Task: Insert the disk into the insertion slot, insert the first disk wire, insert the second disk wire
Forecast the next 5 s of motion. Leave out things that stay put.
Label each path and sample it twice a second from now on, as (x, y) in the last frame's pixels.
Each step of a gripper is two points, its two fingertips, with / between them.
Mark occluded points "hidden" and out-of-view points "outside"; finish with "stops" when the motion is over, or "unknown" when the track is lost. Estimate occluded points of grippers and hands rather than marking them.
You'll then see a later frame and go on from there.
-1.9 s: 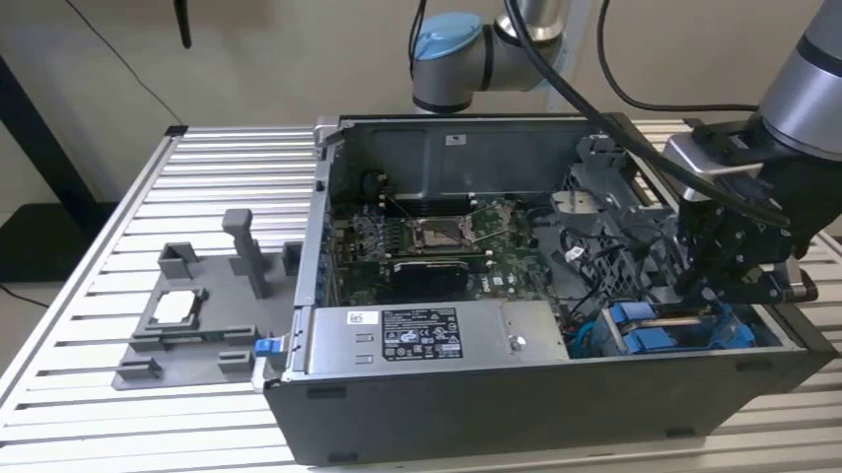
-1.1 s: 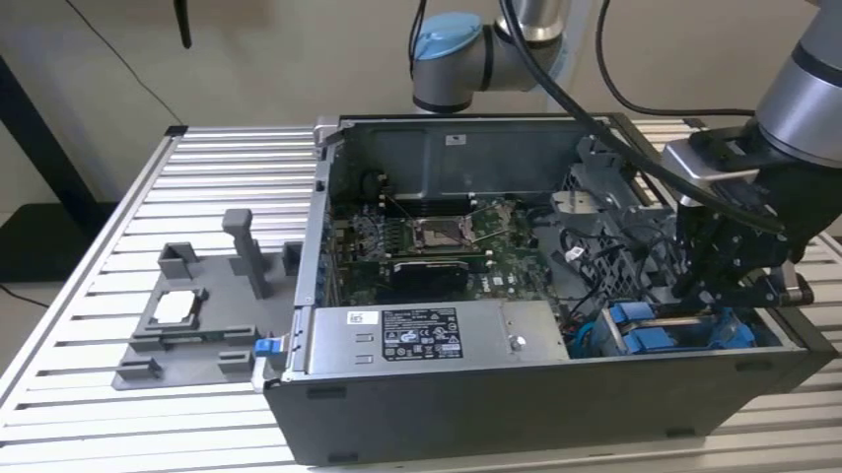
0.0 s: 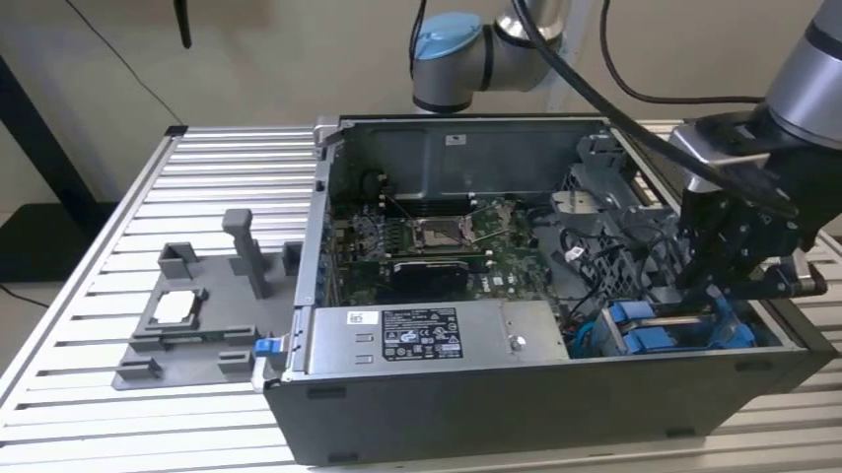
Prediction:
gripper: (684, 288)/(694, 303) (693, 275)/(703, 290) (692, 265)/(703, 280) (683, 253)/(693, 267) (673, 245)/(683, 259) (667, 242)/(677, 255) (663, 240)/(673, 254) (656, 240)/(666, 253) (647, 239)/(657, 252) (636, 239)/(645, 252) (624, 239)/(633, 253)

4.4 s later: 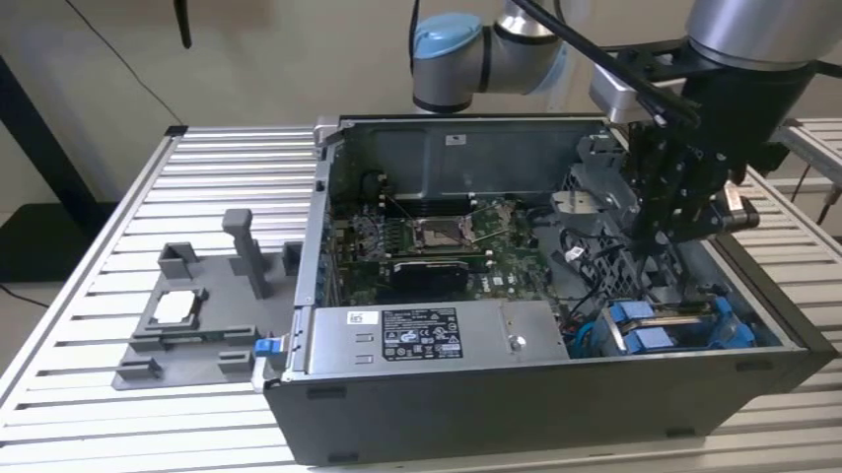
gripper: (639, 239)/(648, 252) (626, 239)/(635, 253) (616, 238)/(624, 252) (615, 240)/(624, 254) (618, 240)/(627, 253) (620, 238)/(630, 252) (622, 242)/(632, 255) (621, 245)/(630, 258) (623, 250)/(626, 254) stops

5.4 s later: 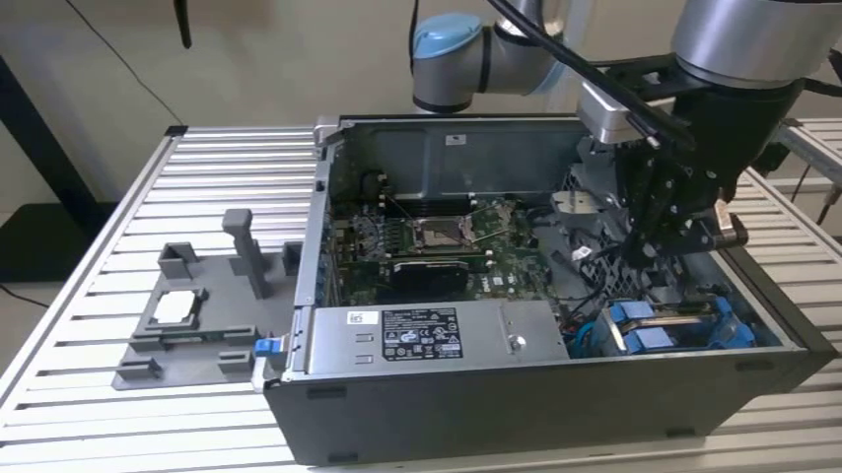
black disk cable with white label: (601, 267) (607, 268) (612, 269) (616, 271) stops
gripper: (631, 259)/(634, 263) (637, 264)/(641, 268) (646, 267)/(649, 272) (653, 269)/(657, 274) (659, 271)/(663, 276) (663, 273)/(666, 278) (663, 276)/(666, 281) stops

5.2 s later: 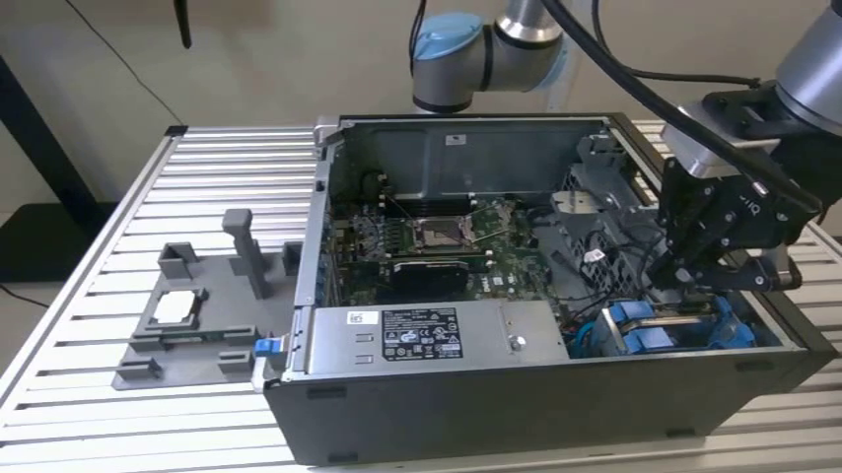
gripper: (657, 278)/(660, 283) (658, 279)/(662, 284) (659, 283)/(662, 288) (665, 285)/(668, 290) stops

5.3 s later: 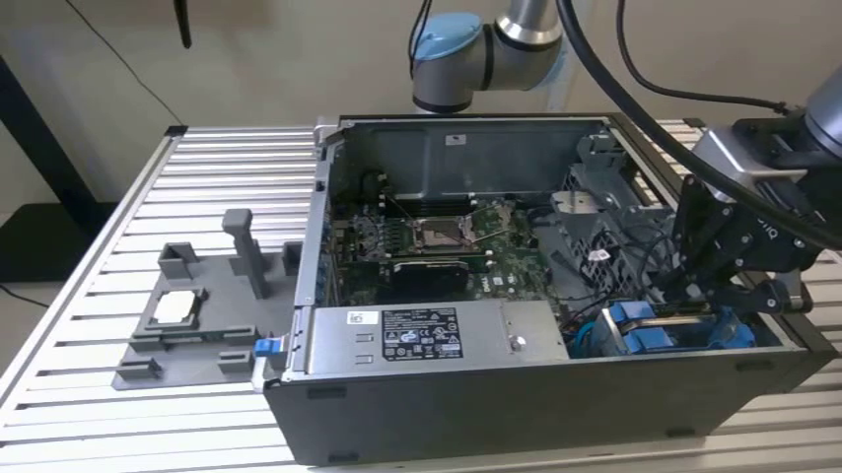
gripper: (667, 291)/(670, 296) (666, 292)/(669, 298) (666, 293)/(669, 298) (666, 294)/(669, 300) (665, 296)/(668, 301) (664, 297)/(667, 303) (663, 297)/(667, 304) (664, 287)/(670, 300) (665, 280)/(672, 293) (667, 275)/(674, 288) (670, 270)/(676, 283)

